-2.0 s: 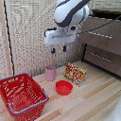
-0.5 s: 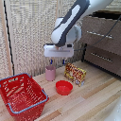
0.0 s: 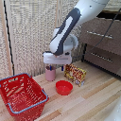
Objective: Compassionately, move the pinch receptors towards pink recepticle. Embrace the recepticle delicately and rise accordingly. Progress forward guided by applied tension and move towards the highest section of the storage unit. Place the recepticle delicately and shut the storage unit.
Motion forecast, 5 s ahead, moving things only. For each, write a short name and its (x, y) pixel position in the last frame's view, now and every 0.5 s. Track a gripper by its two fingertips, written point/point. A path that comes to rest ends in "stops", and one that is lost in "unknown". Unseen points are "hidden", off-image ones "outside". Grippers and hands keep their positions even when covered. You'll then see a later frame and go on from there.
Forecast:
pink cup: (50, 73) (50, 73) (51, 73) (51, 73) (52, 67) (55, 56) (57, 45) (61, 30) (65, 16) (69, 4) hidden
gripper: (62, 70)/(52, 70) (63, 74)/(52, 74) (61, 75)/(54, 75) (58, 75)/(57, 75) (58, 67)/(58, 67) (61, 56)/(60, 56) (64, 45)/(64, 45) (68, 32)/(67, 32) (69, 16)/(68, 16) (79, 3)/(78, 3) outside

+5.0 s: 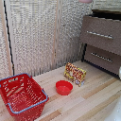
pink cup: hidden hidden hidden (110, 4) (106, 16) hidden hidden hidden hidden hidden hidden
gripper: outside outside outside (117, 3)/(116, 3) (117, 7)/(111, 8) (119, 4)/(105, 7) (113, 4)/(99, 8) (110, 5)/(97, 11) (113, 4)/(99, 12) (115, 7)/(102, 15) (109, 14)/(96, 23)

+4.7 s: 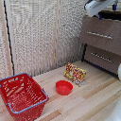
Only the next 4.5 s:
brown fabric drawer with metal handle: (102, 34) (102, 34) (102, 34) (102, 34) (102, 34) (102, 34) (103, 33) (103, 33) (106, 31) (109, 30)
gripper: (114, 10)/(101, 18) (106, 17)/(94, 25) (105, 19)/(94, 29) (106, 19)/(97, 31) (101, 28)/(96, 40) (102, 29)/(96, 40) (102, 30)/(98, 39) (102, 33)/(101, 36) (106, 32)/(105, 34) (112, 30)/(111, 31)

